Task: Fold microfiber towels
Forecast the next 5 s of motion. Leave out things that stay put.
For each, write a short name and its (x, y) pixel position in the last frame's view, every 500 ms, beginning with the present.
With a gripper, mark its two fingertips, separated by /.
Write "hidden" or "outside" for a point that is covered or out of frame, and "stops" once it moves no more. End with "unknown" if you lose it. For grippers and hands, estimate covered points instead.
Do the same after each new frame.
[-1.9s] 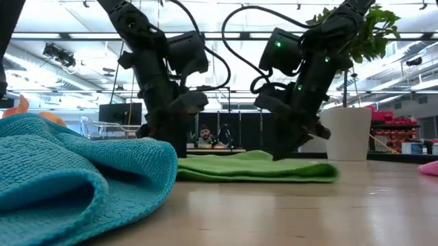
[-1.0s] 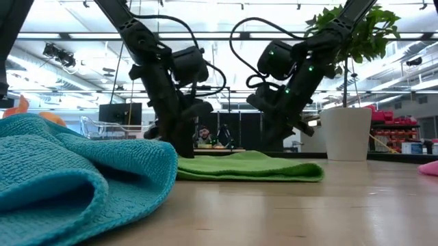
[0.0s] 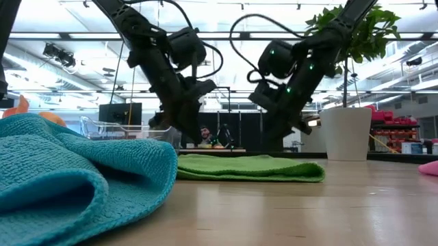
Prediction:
green microfiber towel: (242, 167) (243, 167) (244, 167) (246, 167) (246, 167) (244, 168) (298, 178) stops
robot's left gripper: (200, 142)/(200, 141) (193, 159)/(194, 159) (201, 131)/(202, 131) (199, 132)/(199, 131) (177, 161)/(177, 160) (163, 173)/(163, 173) (198, 84)/(198, 84) (190, 111)/(191, 108) (204, 160)/(221, 141) (202, 164)/(218, 153) (200, 172)/(217, 163)
robot's right gripper: (262, 146)/(262, 146) (267, 162)/(268, 162) (267, 140)/(267, 141) (294, 128)/(294, 128) (306, 175)/(306, 175) (313, 181)/(313, 182) (361, 120)/(361, 121) (295, 115)/(296, 116) (298, 142)/(301, 145) (298, 139)/(311, 154) (295, 153)/(309, 166)

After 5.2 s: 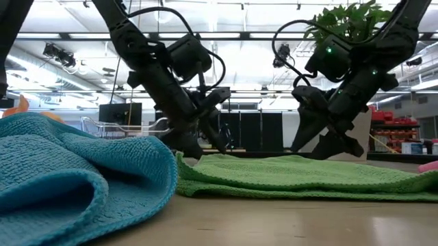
green microfiber towel: (298, 178) (298, 176) (277, 155) (254, 133) (240, 114) (243, 100) (245, 94) (248, 131) (251, 138) (255, 146) (260, 154)
robot's left gripper: (210, 171)/(225, 161) (212, 179)/(216, 177) (227, 117)/(228, 116) (220, 75)/(221, 74) (206, 63)/(206, 62) outside (223, 44)/(223, 43) (202, 109)/(202, 109) (211, 121)/(211, 121) (212, 137)/(213, 137) (208, 124)/(214, 121)
robot's right gripper: (294, 153)/(307, 165) (297, 164)/(297, 165) (276, 117)/(276, 117) (274, 77)/(274, 77) (292, 51)/(292, 51) outside (269, 42)/(269, 42) (313, 93)/(313, 93) (300, 124)/(300, 124) (296, 153)/(296, 153) (300, 159)/(300, 159)

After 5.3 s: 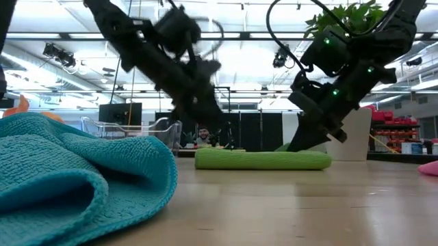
green microfiber towel: (263, 159) (263, 159) (263, 159) (264, 159) (269, 160) (270, 161) (273, 161) (274, 161) (257, 159) stops
robot's left gripper: (221, 132)/(226, 128) (219, 152)/(221, 152) (217, 155)/(218, 154) (219, 133)/(220, 133) (202, 156)/(203, 156) (221, 139)/(221, 138) (217, 142)/(217, 142) (178, 88)/(179, 88) (145, 93)/(145, 92) (143, 85)/(143, 84) (147, 86)/(147, 86)
robot's right gripper: (290, 153)/(291, 153) (288, 152)/(291, 153) (287, 122)/(297, 132) (314, 145)/(314, 146) (321, 165)/(321, 165) (301, 148)/(301, 148) (289, 146)/(289, 146) (252, 144)/(252, 144) (231, 163)/(231, 163) (239, 157)/(239, 157) (234, 131)/(234, 131)

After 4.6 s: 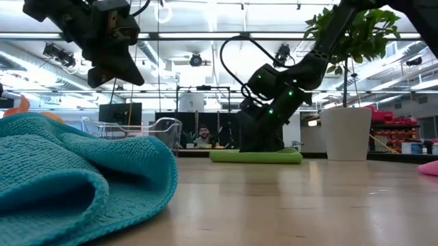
green microfiber towel: (256, 156) (256, 156) (249, 156) (247, 156) (250, 156) (250, 156) (250, 156) (250, 156) (250, 156) hidden hidden
blue microfiber towel: (72, 181) (72, 181) (72, 181) (72, 181) (72, 181) (72, 181) (72, 181) (72, 181) (102, 172) (220, 128) (211, 137)
robot's left gripper: (143, 85)/(143, 84) (147, 86)/(148, 86) (148, 86)/(148, 86) (150, 87)/(150, 87) (121, 124)/(129, 120) (121, 151)/(127, 149) (129, 138)/(126, 127) (96, 169)/(90, 153) (138, 121)/(138, 119) (206, 35)/(206, 33) (206, 41)/(207, 37)
robot's right gripper: (239, 157)/(240, 157) (244, 129)/(244, 129) (260, 160)/(260, 160) (256, 158)/(256, 158) (251, 115)/(251, 115) (258, 73)/(258, 73) (281, 43)/(281, 43) (308, 40)/(308, 40) (325, 37)/(325, 38) (293, 6)/(292, 31) (251, 20)/(248, 57)

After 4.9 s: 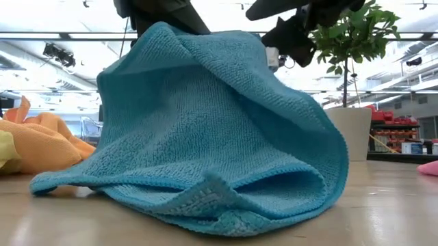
blue microfiber towel: (211, 137) (211, 139) (230, 152) (240, 160) (244, 165) (243, 166) (234, 141) (209, 86) (191, 79) (198, 123) (205, 167)
robot's left gripper: (206, 39)/(206, 37) (207, 46)/(208, 42) (204, 78)/(208, 64) (122, 127)/(137, 109) (81, 151)/(98, 126) (77, 175)/(96, 160) (75, 141)/(76, 140) outside outside (140, 44)/(140, 43) (132, 115)/(133, 114)
robot's right gripper: (252, 20)/(250, 55) (249, 36)/(250, 52) (280, 61)/(280, 61) (312, 81)/(312, 81) (311, 84)/(311, 84) (312, 85)/(312, 85) (317, 87)/(318, 87) outside outside (288, 69)/(288, 69) (264, 116)/(267, 119)

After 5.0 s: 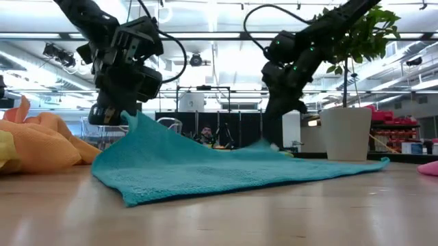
blue microfiber towel: (205, 167) (195, 163) (206, 168) (218, 174) (229, 179) (238, 189) (243, 195) (242, 195) stops
robot's left gripper: (132, 115)/(133, 114) (125, 105)/(125, 105) (123, 107)/(123, 105) (81, 89)/(81, 88) (63, 81)/(63, 80) (3, 115)/outside outside (0, 107)/outside (21, 104)/outside (29, 174)/outside outside
robot's right gripper: (264, 116)/(267, 119) (258, 80)/(265, 88) (202, 170)/(203, 171) (400, 186)/(399, 186) outside outside outside outside outside outside outside

